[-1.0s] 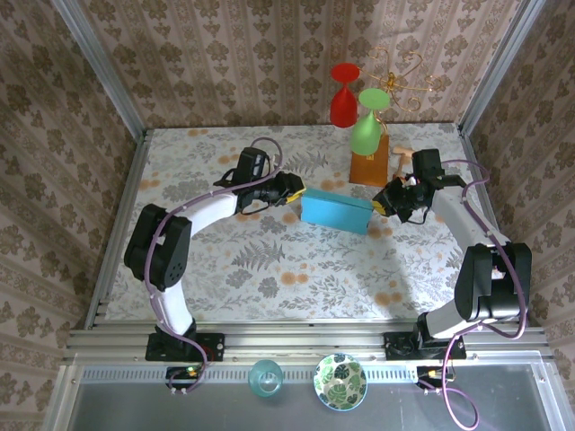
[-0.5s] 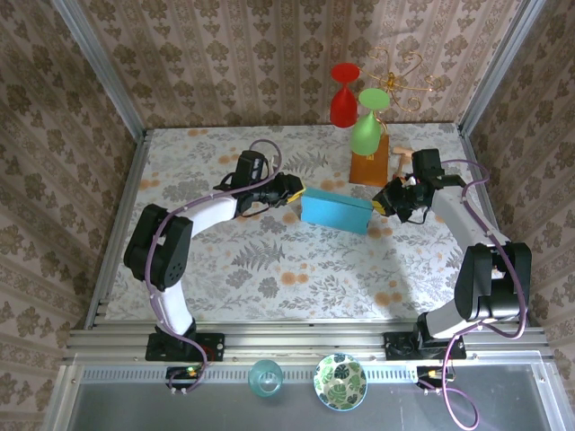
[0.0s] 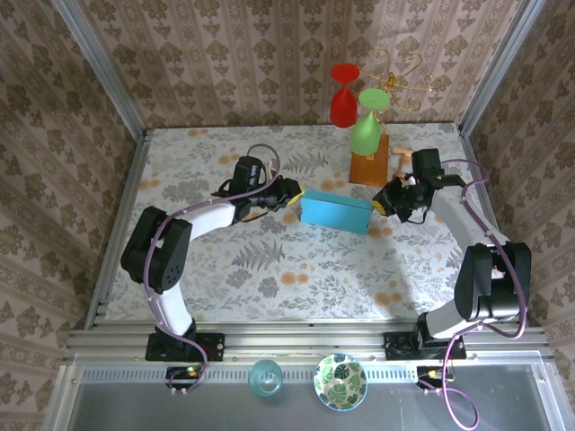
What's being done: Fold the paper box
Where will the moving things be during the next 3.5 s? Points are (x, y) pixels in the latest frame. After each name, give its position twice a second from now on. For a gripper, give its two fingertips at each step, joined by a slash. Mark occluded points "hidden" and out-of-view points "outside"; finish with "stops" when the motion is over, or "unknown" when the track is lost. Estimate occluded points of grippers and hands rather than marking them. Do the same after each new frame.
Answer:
blue paper box: (336, 211) (336, 212) (335, 215) (332, 223) (326, 238) stops
robot's left gripper: (301, 194)/(303, 191) (301, 194)/(303, 192) (301, 195)/(303, 193) (291, 212)/(297, 208) (255, 221)/(274, 206) (171, 225)/(205, 221) (173, 213)/(204, 212) (170, 208)/(200, 206)
robot's right gripper: (373, 205)/(374, 206) (373, 205)/(374, 206) (372, 206)/(374, 207) (364, 225)/(369, 228) (371, 217)/(395, 233) (402, 227)/(435, 235) (391, 204)/(422, 208) (386, 200)/(417, 201)

